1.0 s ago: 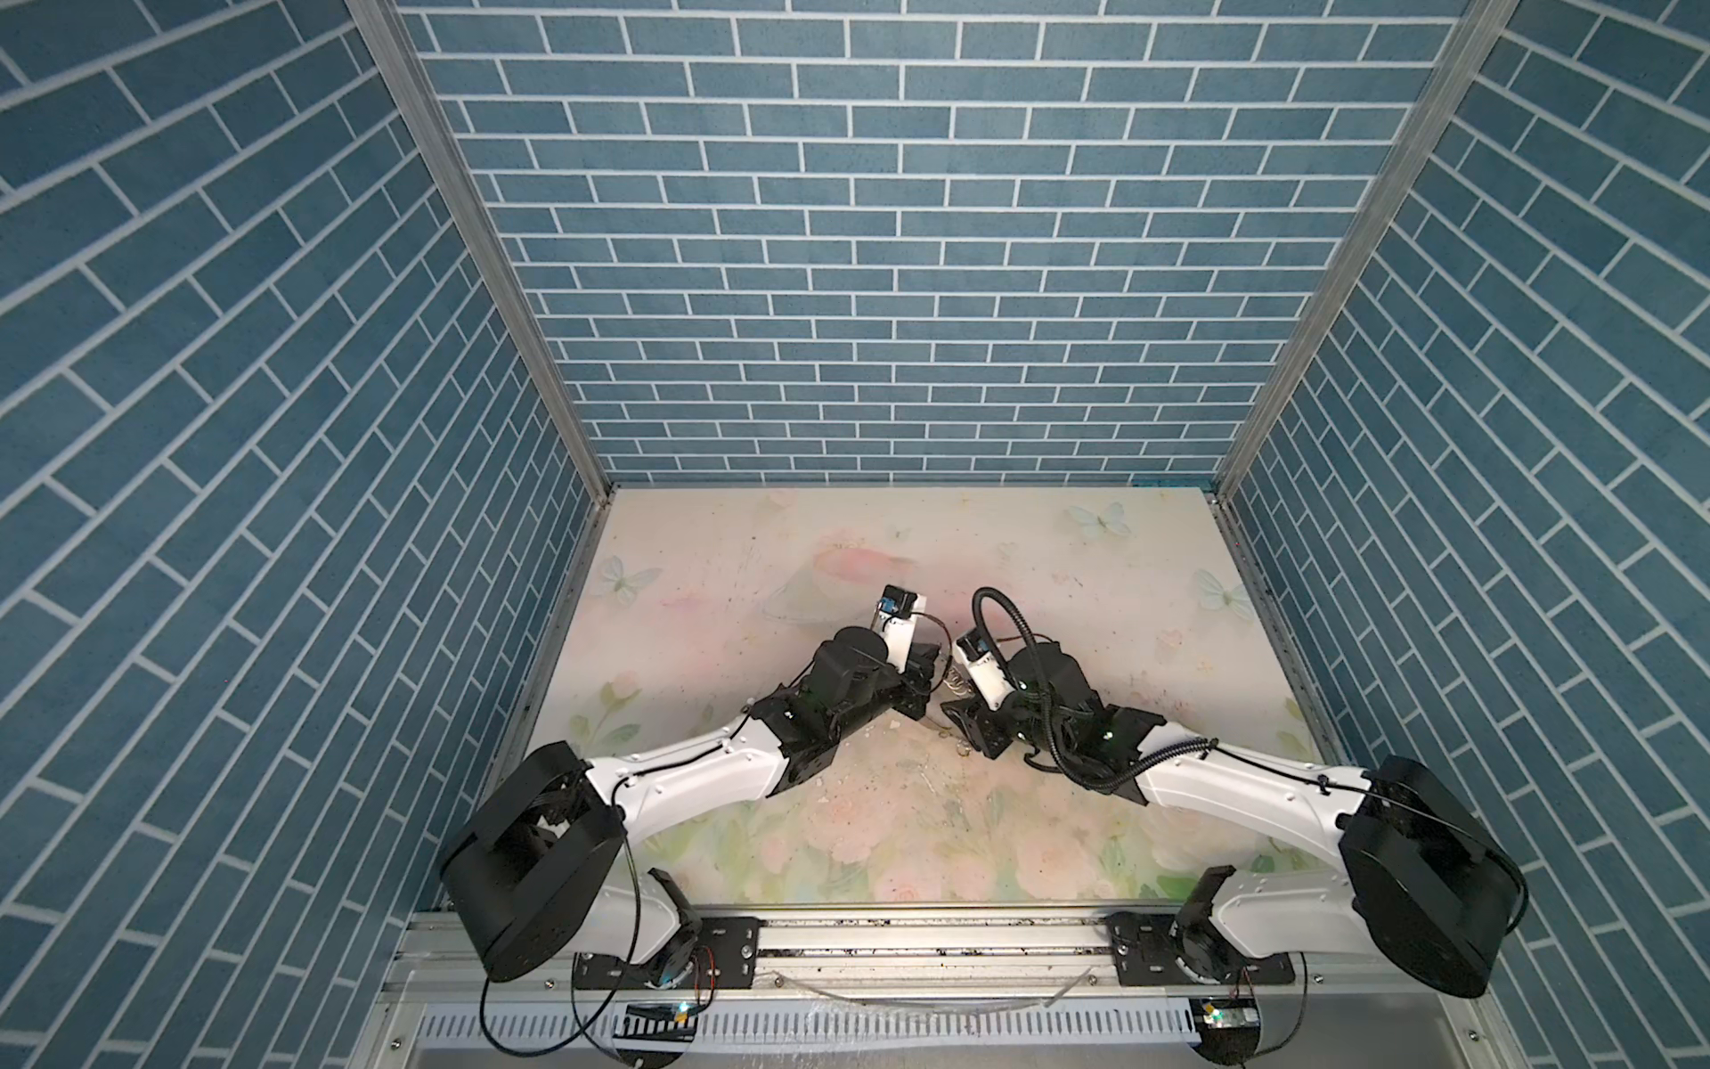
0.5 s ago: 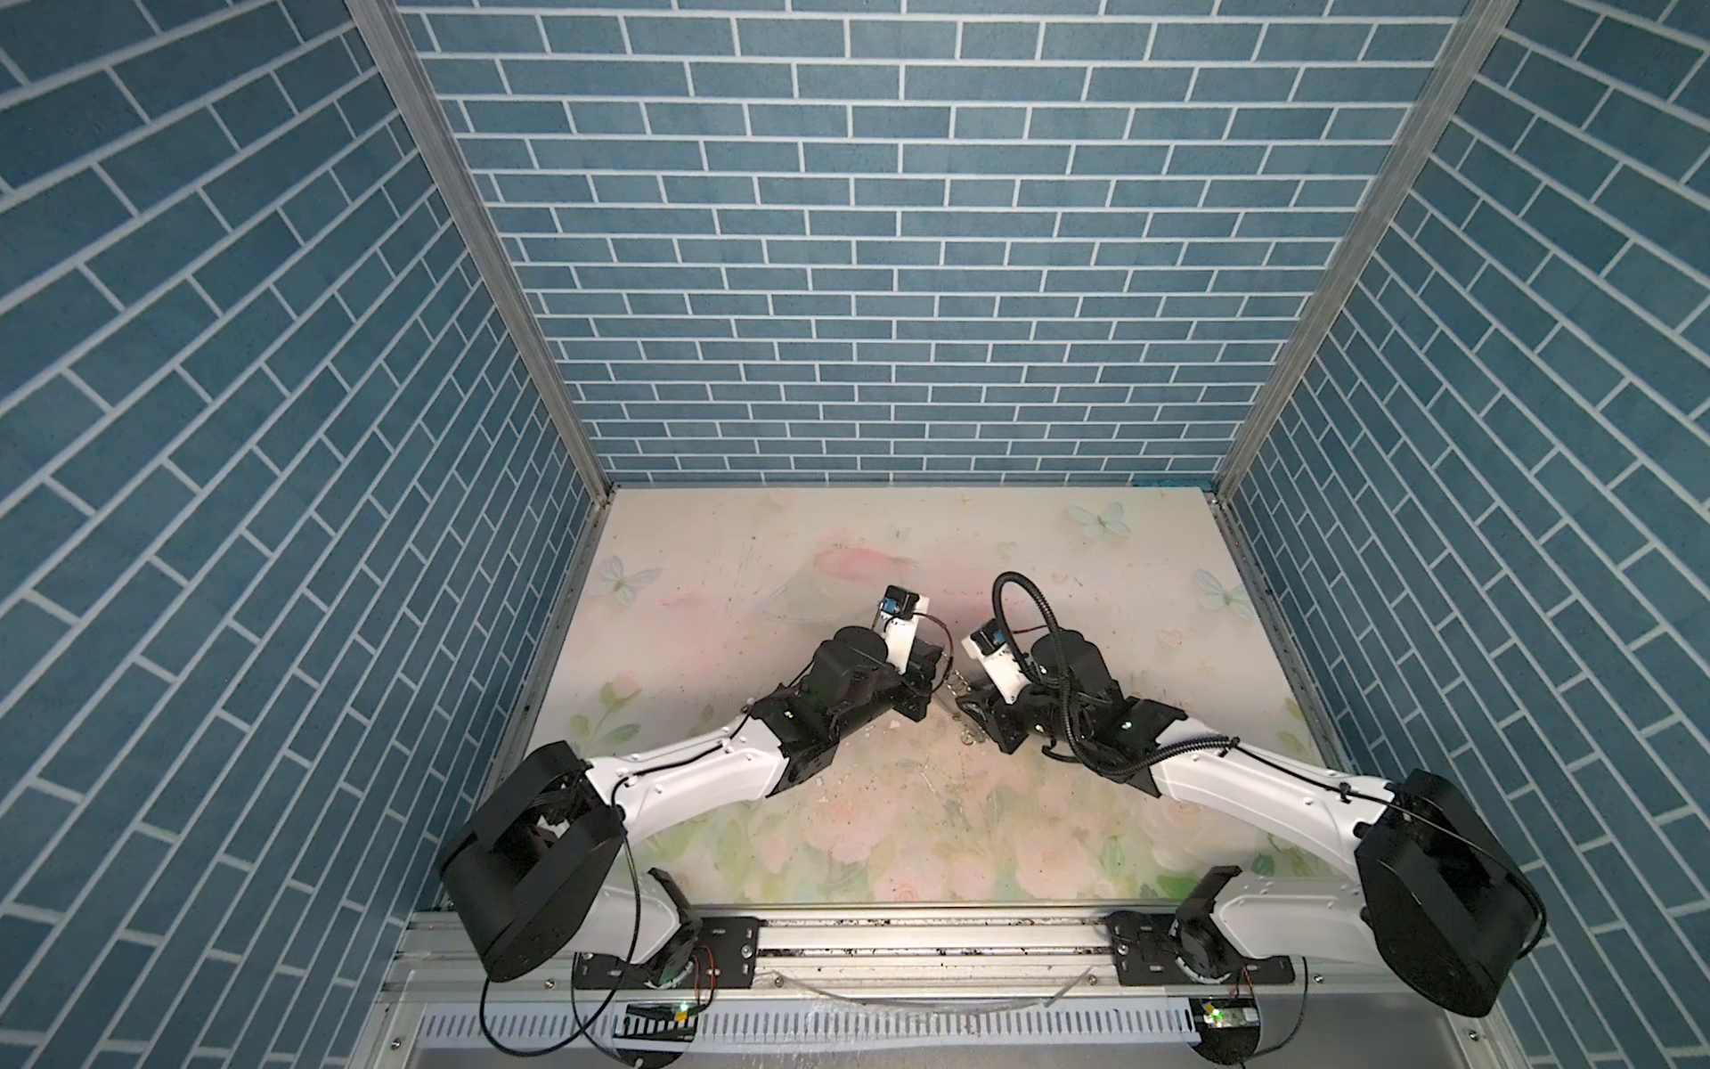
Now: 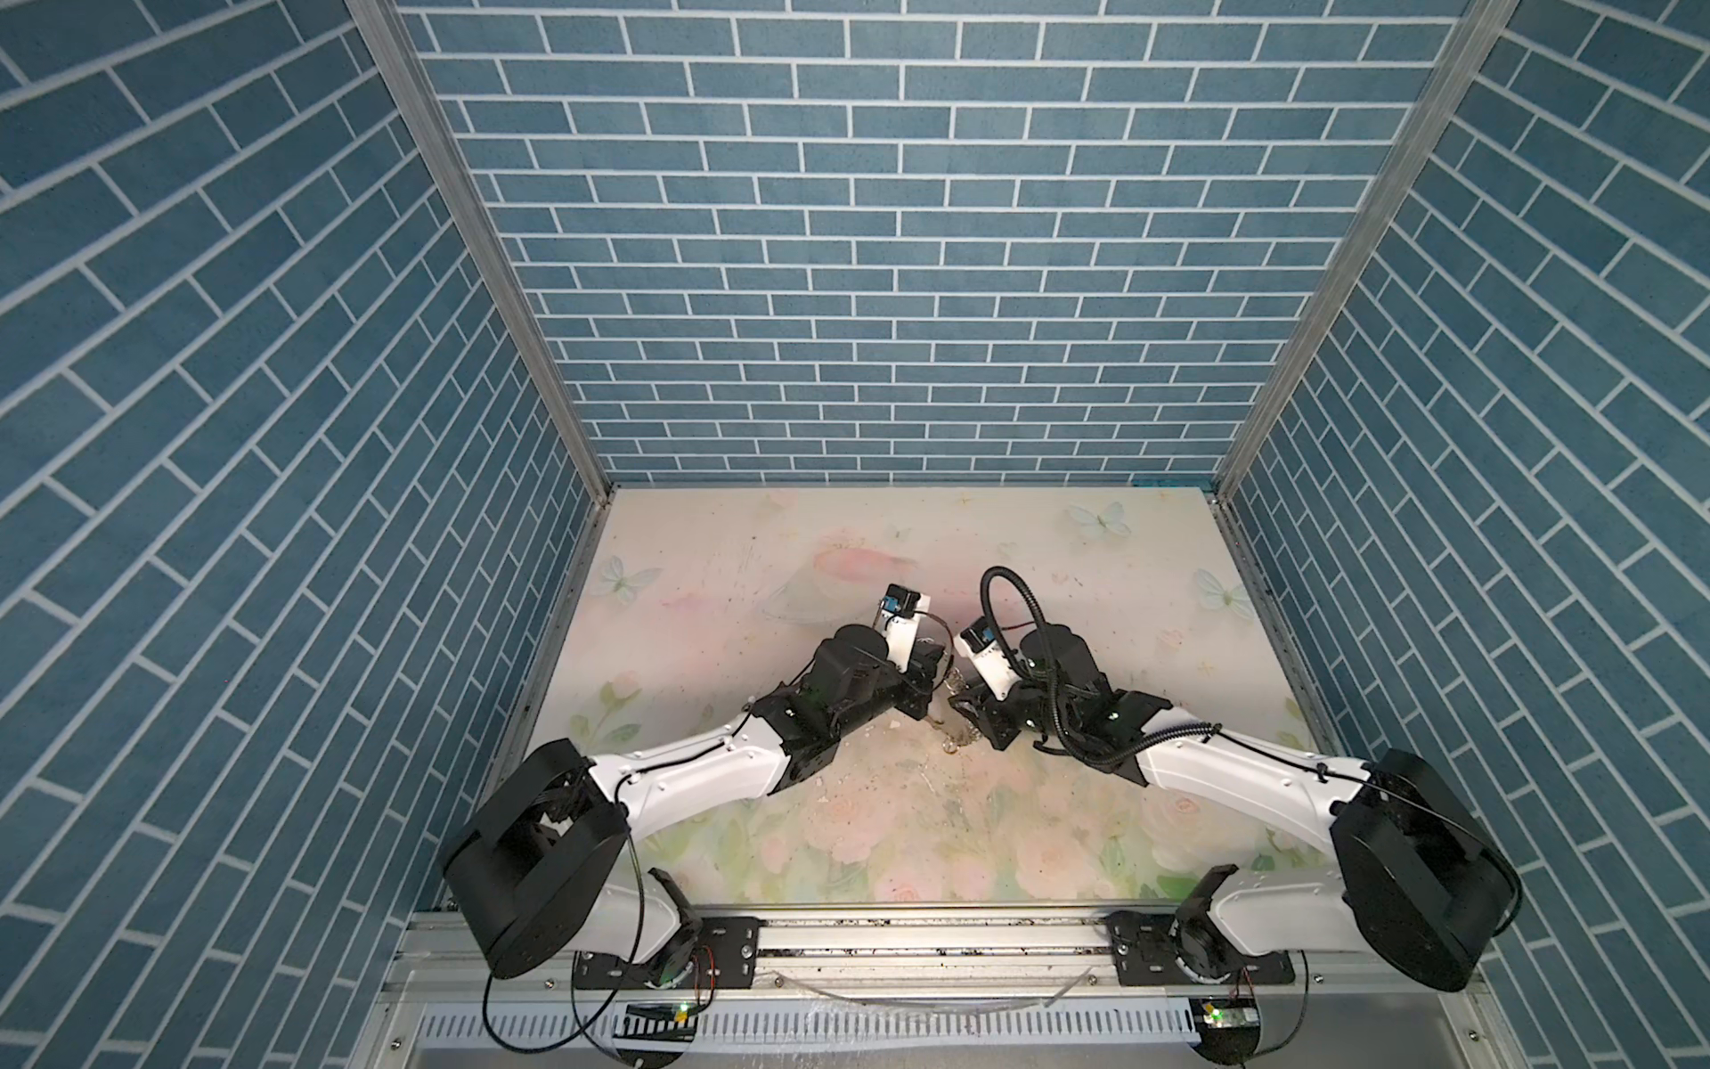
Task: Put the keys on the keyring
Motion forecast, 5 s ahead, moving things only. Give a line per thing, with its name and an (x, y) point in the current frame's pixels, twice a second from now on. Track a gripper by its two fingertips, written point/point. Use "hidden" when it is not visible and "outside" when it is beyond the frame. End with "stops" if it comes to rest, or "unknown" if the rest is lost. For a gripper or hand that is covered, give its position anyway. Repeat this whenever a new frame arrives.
large metal keyring with colored keys: (954, 706) (954, 703) (962, 690) (975, 668) (972, 631) (962, 638) (954, 636) (930, 647) (900, 683) (908, 681) hidden
robot's left gripper: (943, 650)/(943, 650) (947, 653)/(947, 653) (946, 649)/(947, 650) (878, 630)/(898, 639) (900, 635)/(916, 653) (917, 646)/(924, 660) (928, 655)/(929, 655) (932, 620)/(933, 620) (891, 672)/(891, 673) (906, 622)/(906, 622) (938, 594)/(938, 595)
robot's right gripper: (951, 701)/(963, 690) (954, 700)/(961, 694) (951, 696)/(954, 693) (983, 674)/(987, 673) (985, 637)/(987, 635) (976, 644)/(977, 641) (974, 650)/(975, 644) (1033, 652)/(1083, 638) (1087, 641)/(1148, 636) (1091, 646)/(1152, 641) (1099, 646)/(1162, 644)

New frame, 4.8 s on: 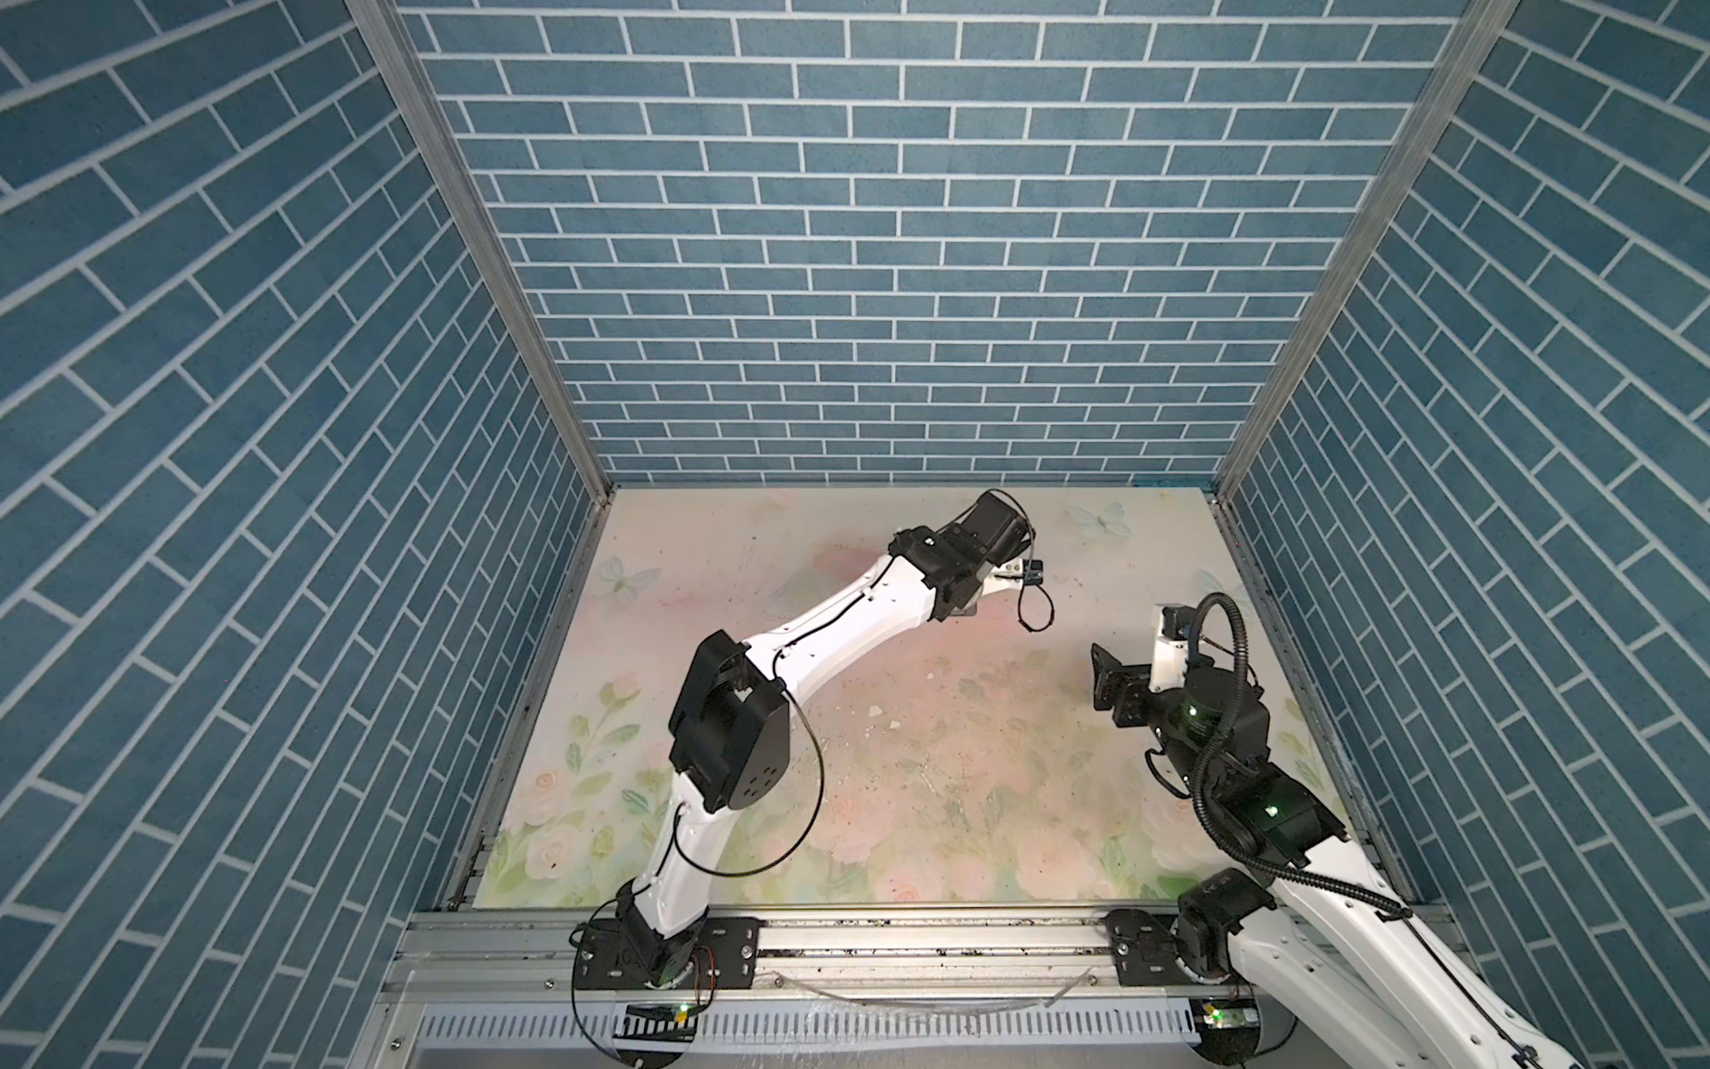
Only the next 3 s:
robot's left gripper: (944, 567)/(944, 568) (900, 641)/(900, 645) (863, 627)/(888, 686) (682, 593)/(751, 607) (668, 645)/(732, 647) (672, 628)/(737, 631) (674, 628)/(738, 631)
robot's right gripper: (1096, 647)/(1159, 644) (1096, 648)/(1159, 645) (1096, 654)/(1160, 653) (1132, 615)/(1207, 623) (1138, 644)/(1207, 650) stops

